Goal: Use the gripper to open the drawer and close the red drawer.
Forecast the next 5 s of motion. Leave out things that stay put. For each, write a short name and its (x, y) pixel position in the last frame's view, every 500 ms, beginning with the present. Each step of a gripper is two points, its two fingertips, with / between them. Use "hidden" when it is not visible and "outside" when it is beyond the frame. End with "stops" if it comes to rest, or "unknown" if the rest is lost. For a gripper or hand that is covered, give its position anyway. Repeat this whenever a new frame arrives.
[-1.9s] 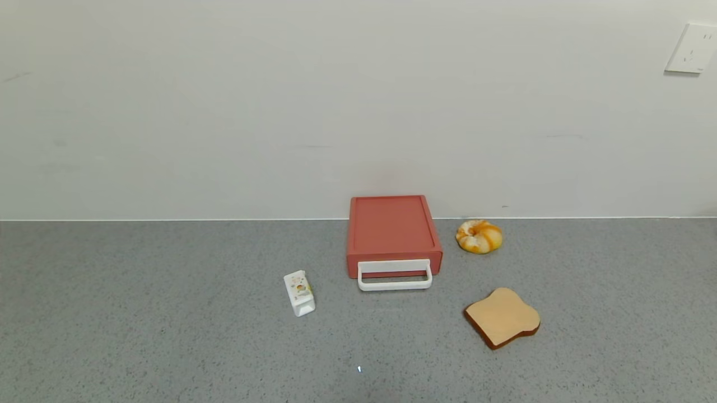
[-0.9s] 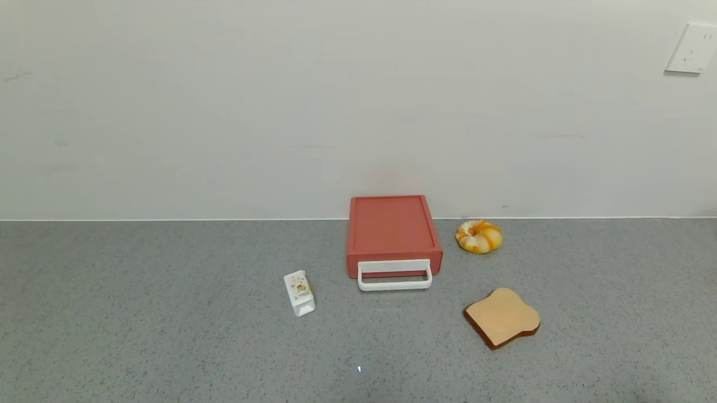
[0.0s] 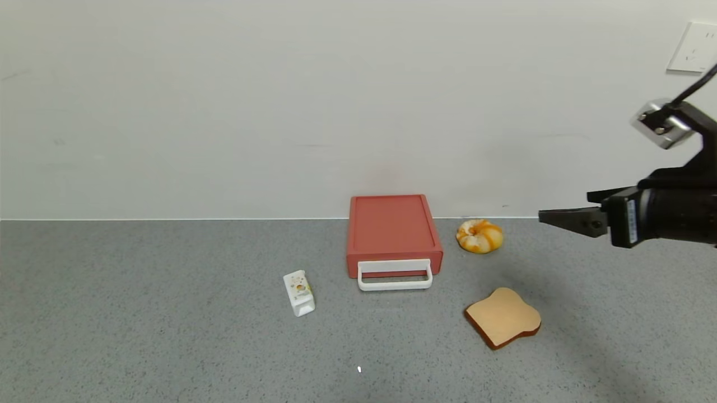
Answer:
robot's right gripper: (537, 218)/(583, 200) (446, 235)/(485, 214) (406, 263)/(444, 241) (394, 272)/(432, 249) (379, 283)/(418, 260) (367, 290)/(408, 270) (368, 289)/(409, 270) (369, 293)/(409, 274) (370, 300)/(410, 279) (372, 311)/(413, 288) (375, 322)/(416, 298)

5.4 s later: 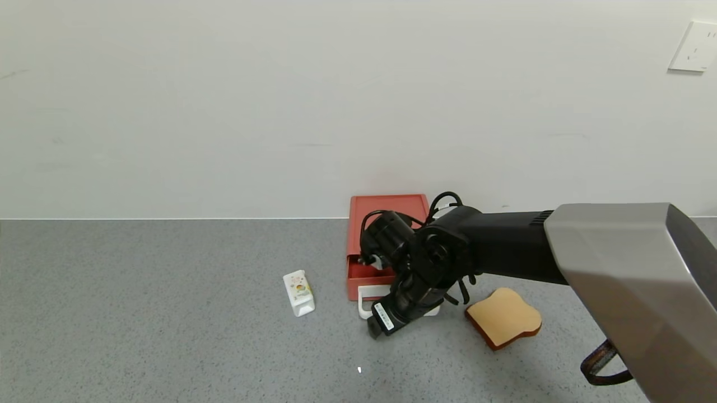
red drawer with white handle: (395, 263) (396, 271) (397, 283) (398, 293) (399, 300) stops
robot's right gripper: (375, 333)/(418, 308) (375, 346)/(419, 319) (375, 367)/(422, 336) (372, 378)/(421, 346) (376, 391)/(426, 357) (375, 395)/(426, 360) (376, 375)/(431, 339) (421, 325)/(477, 293) (499, 276)/(544, 259) (547, 256)/(581, 246) (551, 259)/(585, 248)

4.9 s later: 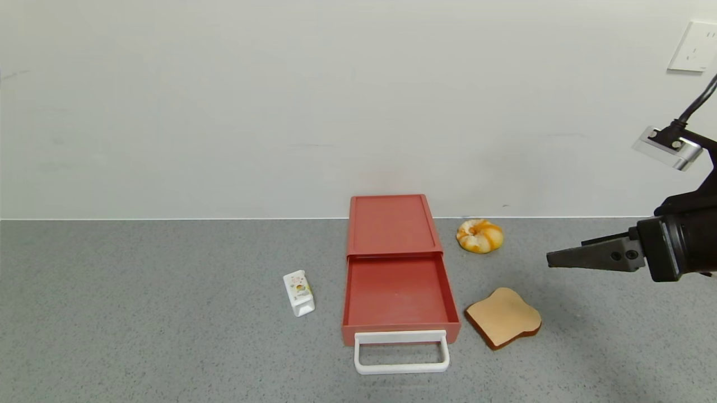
robot's right gripper: (551, 259)/(585, 248) (550, 261)/(585, 251) (535, 278)/(578, 269) (478, 299)/(540, 300) (435, 350)/(503, 345) (411, 347)/(480, 355) (393, 344)/(457, 358) (380, 356)/(442, 368) (377, 356)/(437, 369) (378, 359)/(440, 374) (372, 365)/(435, 384)

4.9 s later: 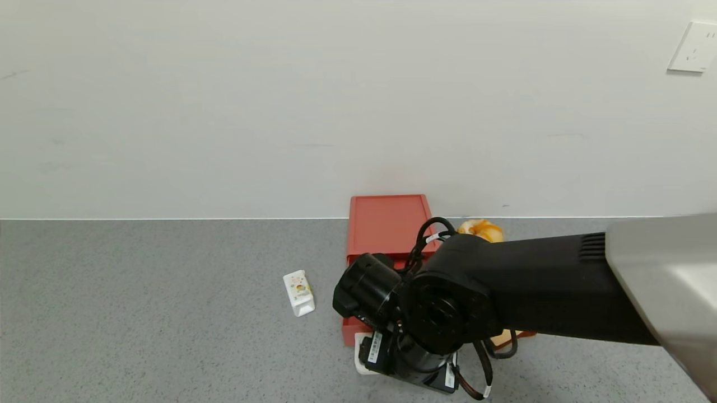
red drawer with white handle: (399, 305) (399, 305) (399, 305) (399, 305) (399, 305) (399, 305) (399, 304) (398, 300) (398, 297) (398, 292) (398, 287)
robot's right gripper: (374, 362)/(436, 381) (375, 367)/(436, 390) (374, 363)/(436, 387) (376, 362)/(437, 386) (377, 360)/(436, 385) (372, 356)/(431, 380) (370, 348)/(427, 372) (369, 344)/(425, 367) (370, 339)/(425, 360) (373, 332)/(428, 352) (374, 328)/(428, 346)

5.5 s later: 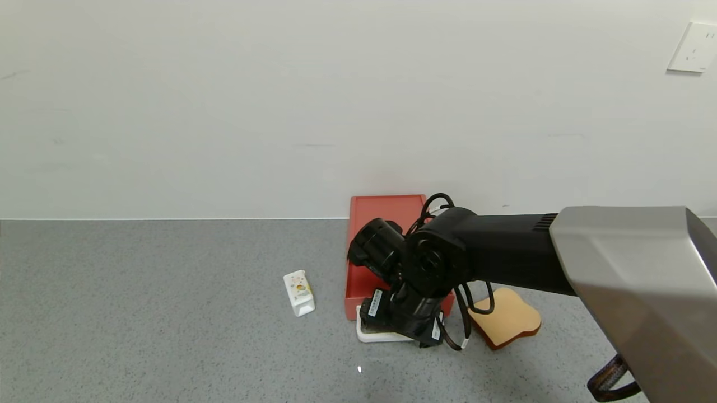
red drawer with white handle: (398, 281) (397, 275) (397, 270) (396, 262) (395, 258) (395, 254) (394, 249) (394, 245) stops
robot's right gripper: (371, 322)/(424, 340) (370, 319)/(422, 336) (369, 310)/(420, 326) (370, 303)/(419, 318) (367, 297)/(416, 312) (365, 295)/(414, 308) (364, 289)/(412, 301) (364, 283)/(411, 293) (366, 280)/(412, 290) (368, 285)/(415, 291) (383, 273)/(437, 269)

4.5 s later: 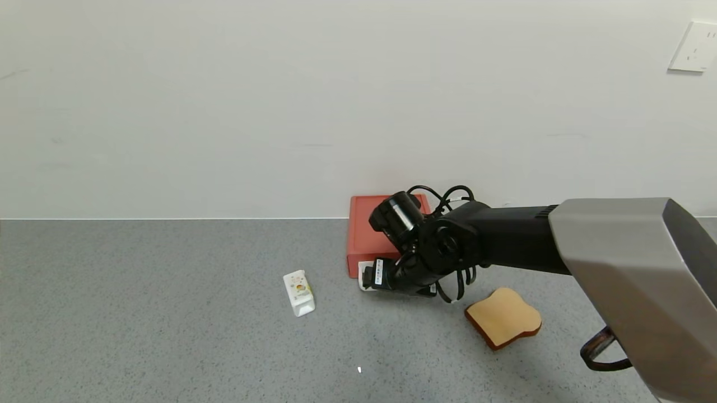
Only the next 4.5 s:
robot's right gripper: (367, 284)/(415, 291) (380, 274)/(434, 271) (428, 269)/(481, 256) (474, 263)/(524, 246) (515, 270)/(565, 248) (581, 281)/(629, 254) (682, 320)/outside outside outside outside

